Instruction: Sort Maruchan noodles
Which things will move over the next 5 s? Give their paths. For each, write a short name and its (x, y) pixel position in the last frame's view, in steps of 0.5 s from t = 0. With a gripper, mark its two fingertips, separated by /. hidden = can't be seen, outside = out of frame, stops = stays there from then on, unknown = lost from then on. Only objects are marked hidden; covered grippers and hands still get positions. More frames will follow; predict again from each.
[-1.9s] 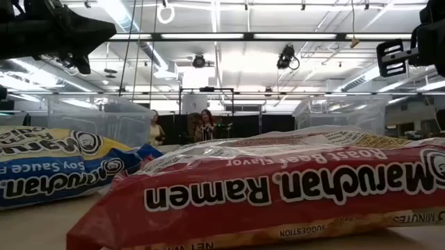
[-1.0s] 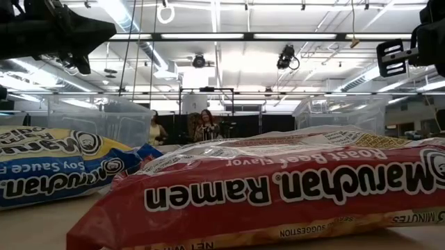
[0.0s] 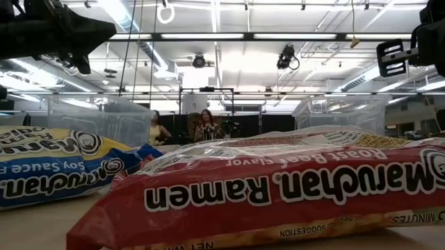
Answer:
robot's left gripper: (116, 31)/(115, 27) (116, 31)/(115, 27) (116, 31)/(115, 27) (117, 35)/(116, 32) (117, 41)/(116, 38) (113, 47)/(112, 46) (100, 28)/(99, 28) (129, 19)/(126, 16) (156, 67)/(134, 63) (170, 140)/(153, 152) (172, 148)/(158, 166)

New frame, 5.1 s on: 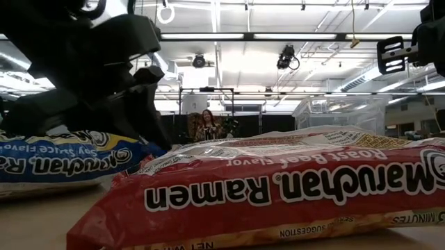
blue soy sauce ramen packet: (63, 160) (67, 169) stops
blue soy sauce ramen packet: hidden (159, 148) (159, 100) (158, 62) (153, 60) (148, 57) (130, 72) (109, 92) (120, 99) (124, 119) (126, 126)
robot's left gripper: (169, 154)/(156, 169) (169, 153)/(169, 153) (177, 44)/(177, 44) (174, 22)/(174, 22) (166, 31)/(166, 31) (152, 33)/(152, 33) (129, 53)/(129, 53) (118, 66)/(118, 66) (122, 72)/(122, 72) (125, 95)/(125, 95) (123, 102)/(124, 102)
robot's right gripper: outside outside outside outside outside outside (355, 4)/(352, 8) stops

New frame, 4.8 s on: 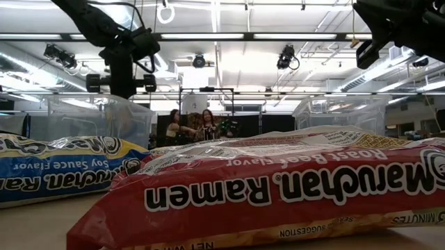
blue soy sauce ramen packet: (125, 124) (127, 130) stops
robot's left gripper: (125, 99)/(126, 99) (126, 112)/(127, 112) (124, 113)/(125, 113) (125, 107)/(126, 107) (124, 115)/(128, 115) (123, 117)/(131, 116) (126, 115)/(134, 114) (130, 108)/(138, 106) (135, 93)/(142, 92) (154, 69)/(159, 66) (184, 53)/(186, 49)
robot's right gripper: (355, 4)/(352, 8) (355, 3)/(352, 8) (355, 3)/(352, 8) (355, 3)/(352, 8) (355, 3)/(352, 7) (355, 3)/(352, 7) (355, 3)/(352, 7) (355, 4)/(352, 7) (345, 1)/(342, 5) outside outside

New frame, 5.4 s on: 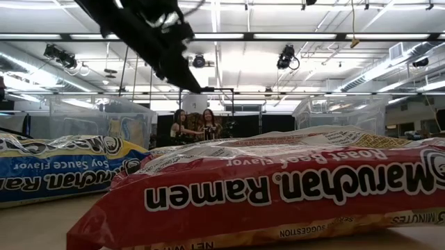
blue soy sauce ramen packet: hidden hidden hidden hidden hidden hidden (192, 103) (156, 61) (132, 72) (121, 97) (122, 111)
robot's left gripper: (201, 93)/(203, 92) (219, 116)/(221, 119) (214, 145)/(213, 149) (215, 151)/(214, 159) (213, 154)/(213, 156) (213, 134)/(213, 134) (196, 74)/(196, 74) (154, 31)/(154, 31) (132, 47)/(132, 47) (122, 74)/(122, 74) (122, 93)/(122, 93)

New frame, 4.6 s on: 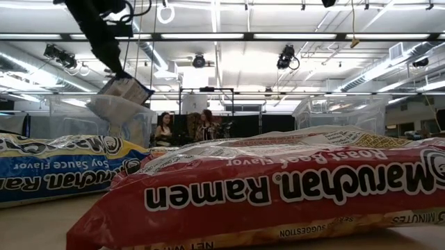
blue soy sauce ramen packet: (120, 102) (123, 113) (124, 123) (117, 129) (113, 132) (112, 133) (113, 134) (114, 135) (113, 136) (111, 136) (108, 135)
robot's left gripper: (125, 77)/(125, 77) (123, 94)/(123, 95) (126, 103)/(126, 103) (118, 107)/(118, 108) (117, 112)/(119, 113) (119, 112)/(120, 112) (114, 113)/(118, 112) (110, 114)/(113, 113) (109, 121)/(113, 120) (105, 126)/(108, 125) (102, 125)/(102, 125)

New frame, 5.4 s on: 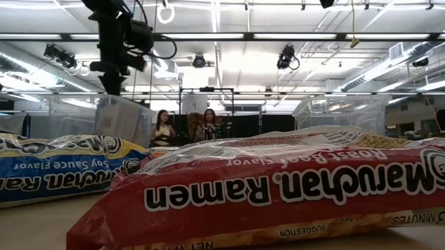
blue soy sauce ramen packet: (120, 122) (131, 126) (134, 132) stops
clear plastic bin: (102, 125) (106, 125) (108, 125) stops
robot's left gripper: (116, 103)/(116, 103) (125, 112)/(125, 112) (130, 120)/(130, 120) (125, 121)/(125, 122) (119, 122)/(121, 125) (121, 113)/(122, 116) (125, 126)/(128, 125) (121, 130)/(122, 130) (118, 133)/(119, 133) (109, 132)/(109, 132) (119, 133)/(119, 133)

